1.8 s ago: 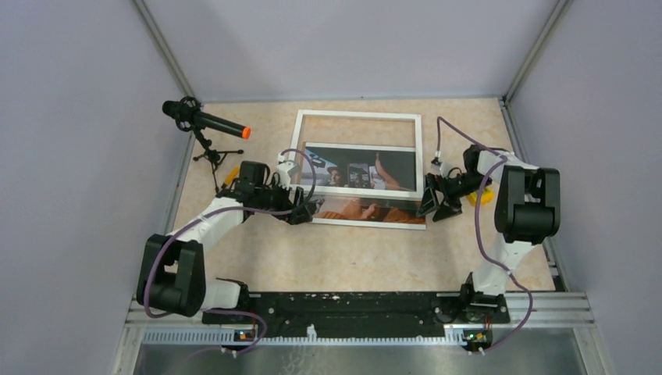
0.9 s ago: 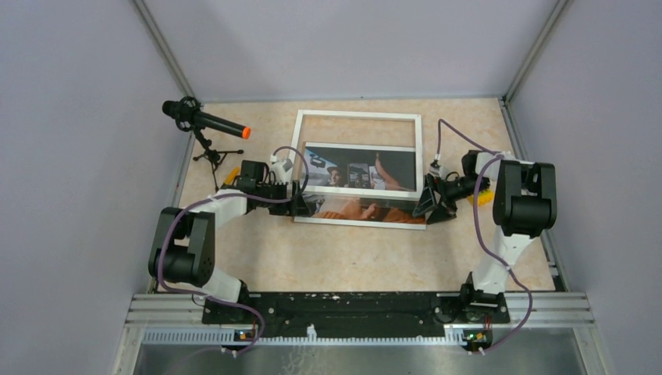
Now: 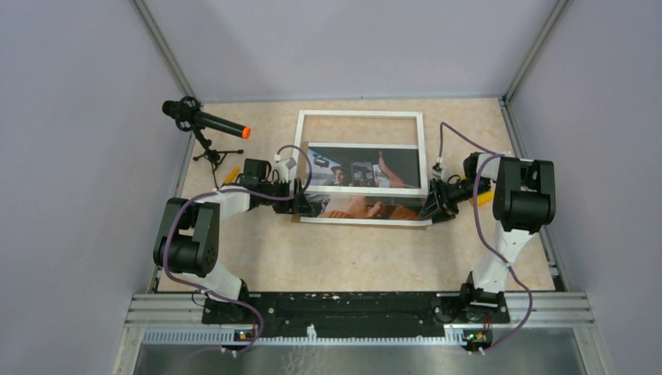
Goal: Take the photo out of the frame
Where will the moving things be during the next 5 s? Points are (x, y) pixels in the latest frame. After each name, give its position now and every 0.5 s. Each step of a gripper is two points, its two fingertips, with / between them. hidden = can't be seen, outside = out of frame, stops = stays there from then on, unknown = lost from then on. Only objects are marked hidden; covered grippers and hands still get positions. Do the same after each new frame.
printed photo: (365, 182) (365, 182) (365, 182) (367, 181) (368, 181) (370, 182) (370, 182) (373, 193) (377, 196) (366, 107) (352, 122)
robot's left gripper: (303, 212)/(315, 212) (303, 209)/(317, 213) (334, 202)/(341, 227) (353, 208)/(353, 232) (358, 209)/(358, 221) (364, 213)/(363, 224) (367, 215)/(367, 215) (365, 226)/(365, 226) (367, 183)/(367, 183) (342, 90)/(342, 90) (351, 132)/(351, 132)
robot's right gripper: (419, 219)/(426, 223) (425, 221)/(425, 221) (422, 216)/(422, 216) (423, 214)/(424, 214) (424, 214)/(424, 214) (424, 214)/(424, 214) (423, 212)/(424, 215) (431, 192)/(440, 199) (437, 172)/(449, 177) (440, 161)/(453, 165) (439, 165)/(452, 170)

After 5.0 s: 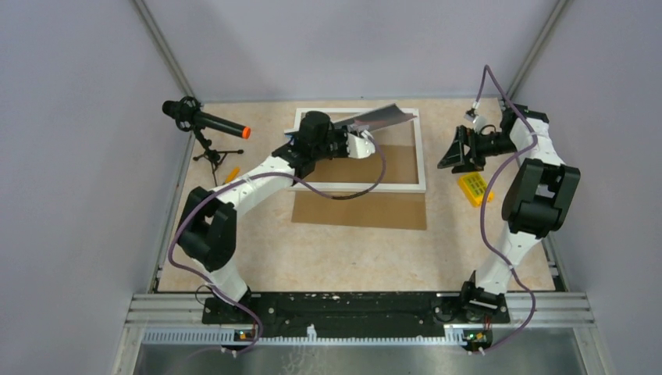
printed photo: (352, 123) (352, 150) (352, 158) stops
robot's left gripper: (352, 137)/(352, 137) (357, 175)/(357, 175) (358, 179)/(356, 192) (356, 180)/(354, 197) (360, 178)/(358, 195) (363, 187)/(359, 204) (363, 190)/(360, 209) (351, 184)/(350, 204) (310, 130)/(329, 144) (292, 143)/(314, 151) (289, 150)/(311, 157)
robot's right gripper: (438, 167)/(452, 172) (437, 171)/(450, 176) (437, 173)/(450, 179) (437, 173)/(450, 179) (437, 174)/(449, 180) (436, 175)/(449, 181) (437, 174)/(449, 180) (436, 171)/(450, 177) (424, 158)/(440, 162) (415, 159)/(431, 162) (413, 161)/(427, 164)

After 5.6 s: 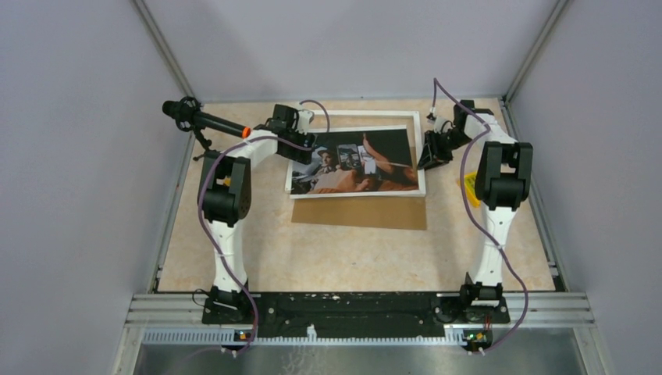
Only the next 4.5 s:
printed photo: (354, 162) (354, 174) (355, 184) (357, 184) (357, 184) (358, 181) (359, 176) stops
white picture frame: (356, 152) (357, 165) (358, 175) stops
robot's left gripper: (292, 156)/(311, 162) (291, 169)/(308, 175) (292, 178)/(312, 188) (297, 171)/(312, 191) (307, 211)/(308, 239) (311, 190)/(315, 216) (312, 183)/(320, 209) (316, 188)/(323, 215) (309, 117)/(330, 138) (305, 144)/(327, 159)
robot's right gripper: (417, 169)/(421, 170) (420, 186)/(424, 187) (420, 197)/(431, 198) (420, 192)/(438, 194) (422, 190)/(439, 193) (424, 191)/(440, 194) (423, 190)/(440, 193) (425, 185)/(442, 186) (435, 149)/(457, 140) (428, 163)/(451, 154)

